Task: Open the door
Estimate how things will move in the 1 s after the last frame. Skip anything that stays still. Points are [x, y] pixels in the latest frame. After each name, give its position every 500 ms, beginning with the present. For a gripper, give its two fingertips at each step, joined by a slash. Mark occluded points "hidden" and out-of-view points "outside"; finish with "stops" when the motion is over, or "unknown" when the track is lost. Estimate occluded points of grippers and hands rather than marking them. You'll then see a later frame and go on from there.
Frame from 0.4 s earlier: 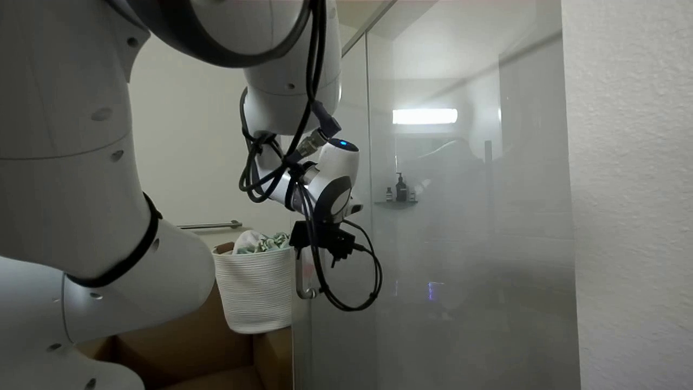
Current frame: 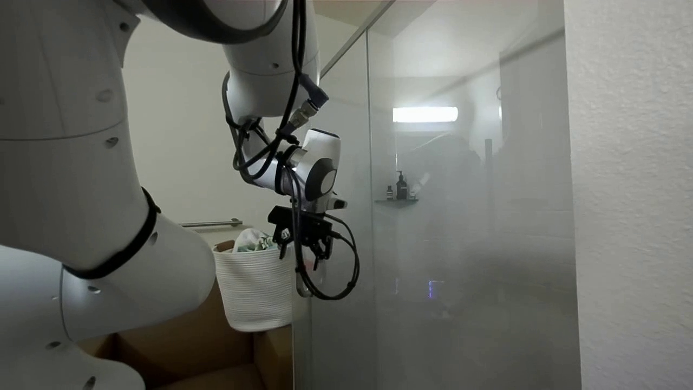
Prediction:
gripper: [315, 269]/[284, 259] [296, 263]/[268, 256] [288, 237]/[264, 241]

